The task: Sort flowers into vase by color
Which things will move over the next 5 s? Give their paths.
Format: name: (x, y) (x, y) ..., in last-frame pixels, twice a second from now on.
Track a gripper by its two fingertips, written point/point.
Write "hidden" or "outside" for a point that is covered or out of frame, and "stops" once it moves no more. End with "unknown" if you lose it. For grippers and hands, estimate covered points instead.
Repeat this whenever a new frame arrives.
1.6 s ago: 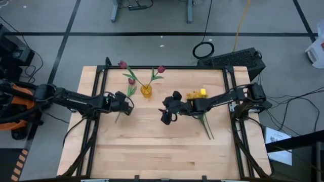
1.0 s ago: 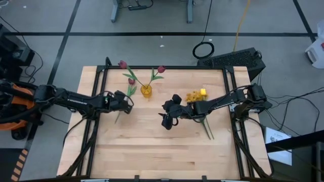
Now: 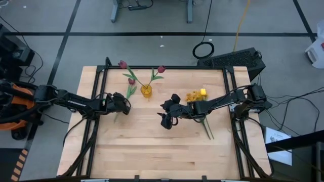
dark red tulip: (127, 98) (128, 106) (129, 113) (133, 116) (137, 116) (144, 116) (146, 116) (147, 116) (149, 114) (151, 112) (154, 92)
robot's left gripper: (125, 99)/(127, 101) (128, 105)/(128, 105) (127, 116)/(127, 116) (129, 121)/(129, 121) (133, 118)/(133, 119) (141, 120)/(141, 121) (144, 121)/(144, 121) (144, 121)/(144, 122) (144, 121)/(144, 121) (134, 115)/(136, 122) (132, 115)/(134, 122)
robot's right gripper: (157, 113)/(160, 106) (157, 113)/(160, 106) (157, 116)/(160, 109) (157, 117)/(160, 110) (141, 121)/(143, 114) (143, 121)/(144, 113) (144, 123)/(144, 114) (144, 121)/(144, 117) (144, 119)/(144, 119) (145, 115)/(145, 115) (150, 89)/(150, 89)

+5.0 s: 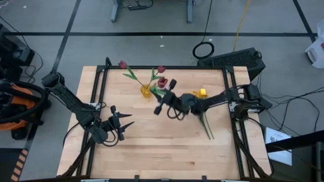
dark red tulip: (154, 92) (154, 88) (154, 84) (153, 81) (150, 81) (148, 81) (147, 81) (146, 82) (143, 86) (139, 93) (137, 95)
robot's right gripper: (150, 89)/(150, 89) (150, 82)/(150, 82) (151, 81)/(151, 81) (150, 79)/(150, 79) (147, 81)/(147, 81) (145, 82)/(145, 82) (145, 84)/(145, 83) (145, 84)/(145, 83) (143, 88)/(143, 87) (144, 90)/(147, 85) (148, 95)/(150, 89)

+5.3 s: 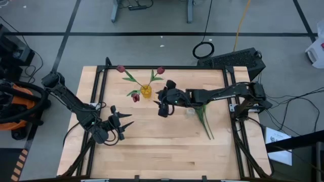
yellow daisy sprig: (198, 110) (198, 110) (198, 110) (198, 110) (199, 110) (199, 110) (196, 111) (188, 116) (176, 123) (169, 126) (162, 132)
robot's left gripper: (132, 115)/(134, 122) (133, 116)/(135, 123) (135, 116)/(137, 122) (139, 115)/(141, 121) (139, 115)/(141, 121) (139, 115)/(141, 121) (139, 115)/(141, 121) (141, 116)/(143, 123) (149, 126)/(149, 134) (160, 130)/(160, 138) (165, 134)/(164, 142)
robot's right gripper: (153, 101)/(155, 93) (175, 120)/(177, 112) (195, 124)/(200, 118) (199, 120)/(205, 116) (200, 118)/(206, 114) (203, 116)/(203, 116) (202, 117)/(202, 117) (195, 123)/(195, 123) (184, 128)/(184, 128) (178, 130)/(178, 130) (170, 138)/(170, 138)

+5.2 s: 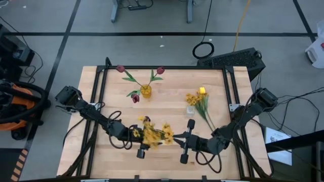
dark red tulip: (137, 95) (137, 95) (137, 95) (137, 95) (140, 95) (143, 95) stops
yellow daisy sprig: (159, 134) (157, 132) (159, 132) (161, 114) (168, 109) (175, 104) (180, 100) (180, 101) (181, 99) stops
robot's left gripper: (164, 135)/(162, 144) (164, 132)/(164, 140) (164, 135)/(164, 135) (168, 117)/(169, 118) (176, 103)/(176, 104) (183, 100)/(183, 101) (187, 104)/(187, 104) (185, 104)/(185, 105) (185, 102)/(185, 102) (185, 102)/(185, 102) (184, 99)/(186, 103)
robot's right gripper: (169, 136)/(169, 136) (167, 136)/(167, 136) (167, 136)/(168, 134) (185, 131)/(188, 124) (201, 123)/(204, 118) (204, 127)/(207, 123) stops

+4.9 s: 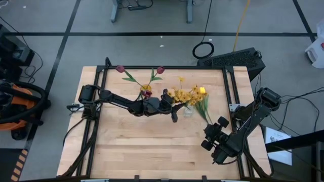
yellow daisy sprig: (182, 97) (184, 100) (184, 101) (183, 102) (183, 103) (182, 104) (182, 104) (182, 104) (182, 104) (182, 104) (180, 106)
robot's left gripper: (184, 100)/(186, 103) (182, 101)/(184, 107) (172, 112)/(175, 119) (174, 117)/(177, 124) (174, 120)/(177, 126) (170, 122)/(173, 128) (178, 116)/(179, 119) (184, 114)/(184, 114) (183, 114)/(183, 115) (183, 111)/(183, 111) (181, 114)/(181, 114)
robot's right gripper: (204, 129)/(207, 125) (204, 129)/(207, 125) (206, 126)/(210, 122) (205, 121)/(209, 117) (204, 121)/(208, 117) (204, 123)/(208, 119) stops

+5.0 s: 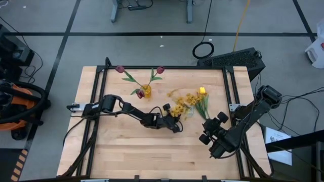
yellow daisy sprig: (199, 108) (199, 108) (199, 108) (199, 108) (199, 108) (200, 108) (201, 105) (201, 102) (199, 94) (199, 101) (193, 122)
robot's left gripper: (181, 114)/(181, 114) (175, 131)/(175, 131) (167, 147)/(167, 147) (167, 144)/(167, 144) (167, 143)/(167, 144) (167, 143)/(167, 144) (167, 143)/(167, 144) (167, 144)/(167, 144) (168, 144)/(168, 145) (177, 147)/(177, 149) (177, 133)/(179, 142)
robot's right gripper: (203, 123)/(206, 119) (204, 122)/(207, 118) (202, 117)/(208, 112) (201, 113)/(207, 108) (200, 114)/(203, 111) (202, 112)/(203, 112) (202, 111)/(203, 111) (203, 107)/(203, 107) (202, 101)/(203, 100) (200, 110)/(200, 109) (188, 133)/(188, 133)

